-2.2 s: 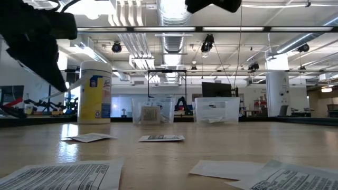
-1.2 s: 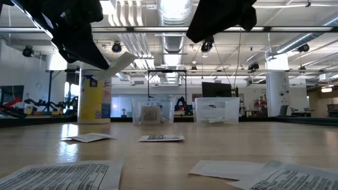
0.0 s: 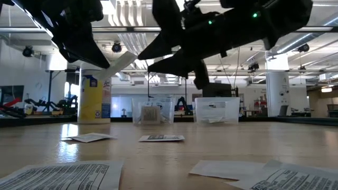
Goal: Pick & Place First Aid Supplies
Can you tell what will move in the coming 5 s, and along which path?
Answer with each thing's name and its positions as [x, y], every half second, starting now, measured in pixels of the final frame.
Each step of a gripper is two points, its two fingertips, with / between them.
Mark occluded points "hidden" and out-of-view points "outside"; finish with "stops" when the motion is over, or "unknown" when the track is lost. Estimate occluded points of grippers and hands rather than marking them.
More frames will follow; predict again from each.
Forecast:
white wrapped bandage: [115, 66] [115, 66] [125, 65] [135, 63] [156, 56] [190, 47] [203, 62] [209, 78] [210, 95] [212, 110] [213, 117]
robot's right gripper: [141, 58]/[149, 68] [124, 59]/[133, 68] [123, 60]/[127, 63] [130, 63]/[130, 63] [163, 48]/[163, 48] [196, 41]/[196, 41] [209, 59]/[210, 59] [210, 78]/[210, 78] [210, 93]/[210, 93] [206, 86]/[211, 88] [209, 62]/[214, 65]

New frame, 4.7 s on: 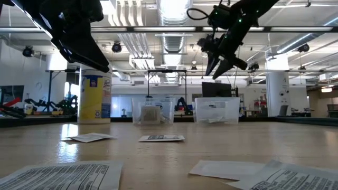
small white wipe packet: [90, 137] [90, 137] [90, 137] [90, 137] [90, 137] [90, 137] [90, 137] [91, 137] [95, 135] [96, 114] [129, 56]
robot's left gripper: [108, 70]/[108, 66] [100, 71]/[95, 65] [50, 62]/[30, 48] [53, 90]/[27, 85] [78, 107]/[54, 110] [69, 128]/[57, 130] [85, 119]/[67, 124] [87, 143]/[71, 151] [77, 170]/[69, 174] [88, 121]/[87, 121] [123, 62]/[123, 62]
robot's right gripper: [206, 77]/[212, 80] [210, 51]/[214, 55] [210, 37]/[214, 42] [213, 41]/[216, 45] [212, 43]/[214, 46] [211, 43]/[214, 46] [212, 43]/[213, 46] [211, 43]/[213, 46] [211, 42]/[213, 45] [211, 41]/[213, 44] [215, 27]/[217, 31]

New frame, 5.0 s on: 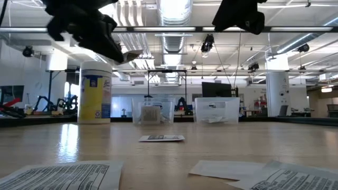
small white wipe packet: [129, 56] [143, 68] [152, 81] [154, 97] [156, 110] [157, 115] stops
robot's left gripper: [123, 62]/[123, 62] [144, 63]/[144, 63] [151, 84]/[151, 84] [151, 95]/[151, 95] [150, 90]/[152, 90] [146, 78]/[149, 78] [147, 57]/[146, 53] [127, 39]/[120, 31] stops
robot's right gripper: [215, 27]/[217, 31] [221, 12]/[222, 17] [223, 24]/[224, 29] [240, 49]/[242, 53] [261, 40]/[262, 46] outside/[277, 3] outside outside outside outside outside

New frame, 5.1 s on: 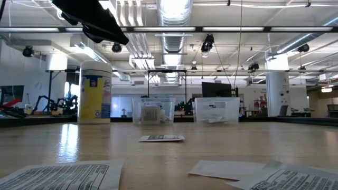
robot's left gripper: [126, 42]/[120, 34] [125, 43]/[120, 35] [125, 43]/[119, 35] [125, 43]/[120, 36] [125, 43]/[119, 36] [120, 53]/[114, 47] [118, 57]/[112, 51] [115, 58]/[108, 52] [106, 59]/[98, 53] [94, 56]/[85, 50] [89, 57]/[79, 50]
robot's right gripper: outside outside outside outside outside outside outside outside [301, 51]/[301, 51] [229, 47]/[229, 47] [220, 56]/[220, 56]

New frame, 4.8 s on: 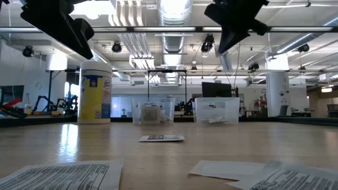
printed wrapped bandage: [224, 59] [221, 72] [218, 86] [218, 99] [218, 114] [218, 119] stops
robot's left gripper: [91, 56]/[81, 50] [87, 56]/[77, 49] [86, 56]/[77, 48] [77, 53]/[66, 44] [62, 45]/[44, 32] [36, 11]/outside outside outside outside outside [45, 148]/[19, 156]
robot's right gripper: [221, 52]/[221, 52] [220, 69]/[220, 69] [212, 81]/[212, 81] [212, 87]/[216, 87] [204, 70]/[210, 72] [204, 50]/[208, 53] [213, 29]/[215, 34] [217, 29]/[219, 33] stops

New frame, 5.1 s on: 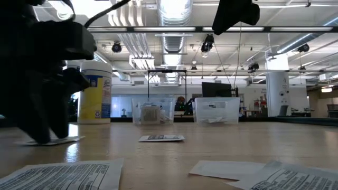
flat white packet: [53, 141] [59, 139] [65, 137] [68, 137] [69, 137] [71, 136] [82, 135] stops
robot's left gripper: [61, 144]/[42, 151] [81, 122]/[69, 126] [73, 104]/[55, 104] [55, 126]/[31, 132] [57, 131]/[33, 140] [61, 136]/[38, 145] [67, 145]/[57, 150] [68, 149]/[68, 149] [88, 116]/[88, 116] [82, 106]/[82, 106] [81, 113]/[64, 117]
robot's right gripper: [215, 31]/[217, 33] [216, 30]/[217, 34] [225, 22]/[226, 26] [229, 18]/[231, 23] [229, 19]/[231, 23] [227, 17]/[229, 21] [223, 13]/[225, 17] [222, 12]/[224, 16] [231, 3]/[232, 8] outside/[237, 4] [238, 9]/[239, 13]

